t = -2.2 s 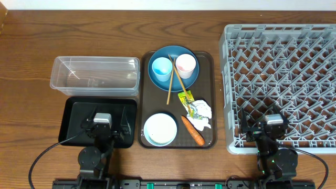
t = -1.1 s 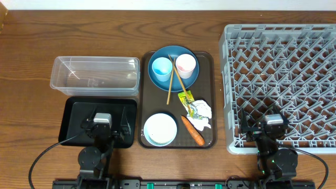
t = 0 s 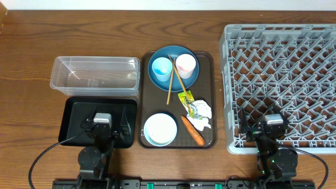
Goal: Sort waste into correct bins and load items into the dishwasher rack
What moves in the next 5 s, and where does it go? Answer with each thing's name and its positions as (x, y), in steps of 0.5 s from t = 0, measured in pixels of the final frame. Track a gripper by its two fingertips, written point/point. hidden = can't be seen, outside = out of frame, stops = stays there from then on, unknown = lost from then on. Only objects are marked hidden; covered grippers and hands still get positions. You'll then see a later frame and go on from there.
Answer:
left gripper: (96, 107)/(125, 107) (96, 107)/(125, 107) (96, 107)/(125, 107) (96, 107)/(125, 107) (105, 107)/(131, 112) (127, 107)/(147, 124) (156, 104)/(159, 108) (151, 107)/(156, 111) (151, 118)/(161, 125) (169, 125)/(182, 129) (171, 126)/(185, 129)

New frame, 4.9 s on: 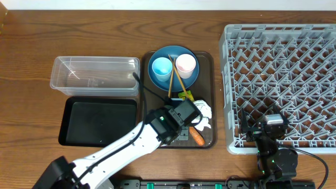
left gripper: (171, 126)/(185, 129) (172, 126)/(185, 129) (172, 126)/(185, 129) (172, 128)/(184, 130) (172, 129)/(183, 131) (173, 129)/(181, 131) (174, 129)/(179, 131) (174, 130)/(178, 131) (173, 130)/(177, 131) (172, 129)/(176, 130) (165, 127)/(169, 128)

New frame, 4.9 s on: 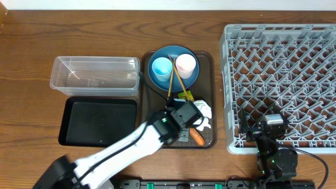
light blue bowl: hidden hidden (99, 120) (98, 114) (93, 116) (97, 116) (105, 115) (112, 113) (111, 111) (113, 108) (142, 120)
white rice: hidden hidden hidden (94, 119) (90, 127) (92, 131) (97, 132) (101, 132) (100, 131) stops
left gripper: (172, 129)/(175, 130) (138, 123)/(142, 124) (110, 116)/(114, 117) (101, 106)/(105, 106) (92, 110)/(96, 108) (94, 111)/(97, 109) (99, 110)/(102, 107) (104, 109)/(107, 106) (104, 107)/(106, 104) (108, 103)/(111, 100) (147, 115)/(151, 114)

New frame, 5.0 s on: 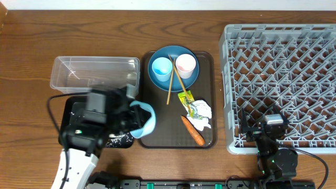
light blue bowl: (142, 120) (156, 127) (159, 127) stops
left gripper: (147, 115)/(151, 114) (170, 128)/(174, 129) (172, 128)/(176, 129) (172, 127)/(179, 128) (171, 123)/(183, 125) (181, 129)/(193, 129) (189, 136)/(202, 132) stops

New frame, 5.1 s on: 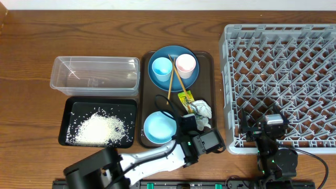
left gripper: (187, 136)/(200, 131) (188, 136)/(200, 130) (189, 136)/(199, 130) (189, 135)/(198, 130) (190, 135)/(197, 130) (190, 135)/(197, 130) (187, 135)/(194, 130) (175, 128)/(181, 124) (146, 115)/(152, 110) (117, 115)/(122, 110) (113, 117)/(118, 111)

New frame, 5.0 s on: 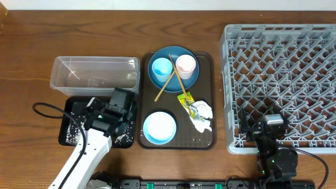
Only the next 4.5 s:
left gripper: (113, 117)/(118, 111) (115, 119)/(120, 113) (114, 121)/(123, 111) (126, 114)/(135, 106) (145, 102)/(156, 98) (149, 100)/(161, 99) (151, 98)/(163, 99) (154, 98)/(162, 99) (157, 98)/(161, 99) (158, 97)/(162, 98)

